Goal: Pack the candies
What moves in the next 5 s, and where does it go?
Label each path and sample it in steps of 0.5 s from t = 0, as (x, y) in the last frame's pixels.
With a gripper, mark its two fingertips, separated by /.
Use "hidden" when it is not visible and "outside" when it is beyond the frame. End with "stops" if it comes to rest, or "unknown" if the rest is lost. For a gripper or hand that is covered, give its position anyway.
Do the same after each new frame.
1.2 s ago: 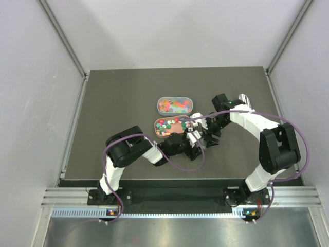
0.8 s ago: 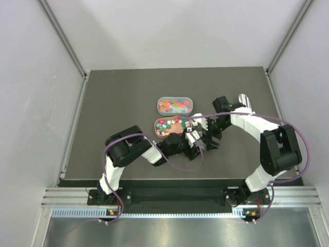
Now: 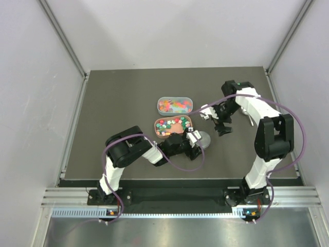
robot's right gripper: (219, 136)/(212, 121) (210, 140)/(198, 127) (210, 143)/(198, 130) (210, 143)/(198, 131) (209, 144)/(198, 133) (208, 145)/(200, 133) (205, 146)/(200, 133) (205, 147)/(200, 133) (210, 146)/(203, 132) (210, 143)/(201, 129) (212, 142)/(200, 129)

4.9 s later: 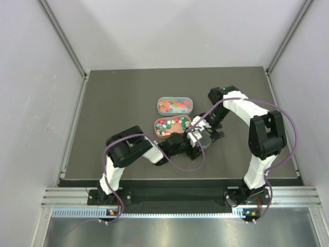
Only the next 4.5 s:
robot's left gripper: (196, 139)/(203, 151) (196, 138)/(203, 151) (196, 138)/(204, 150) (196, 138)/(204, 150) (195, 138)/(202, 150) (194, 137)/(202, 150) (193, 137)/(202, 151) (187, 142)/(194, 156) (159, 112)/(172, 125) (102, 97)/(121, 98)
robot's right gripper: (212, 142)/(200, 129) (211, 143)/(199, 131) (210, 144)/(199, 133) (209, 145)/(200, 132) (205, 145)/(201, 132) (202, 147)/(198, 131) (204, 146)/(200, 131) (208, 146)/(204, 131) (222, 113)/(232, 102) (246, 101)/(266, 99)

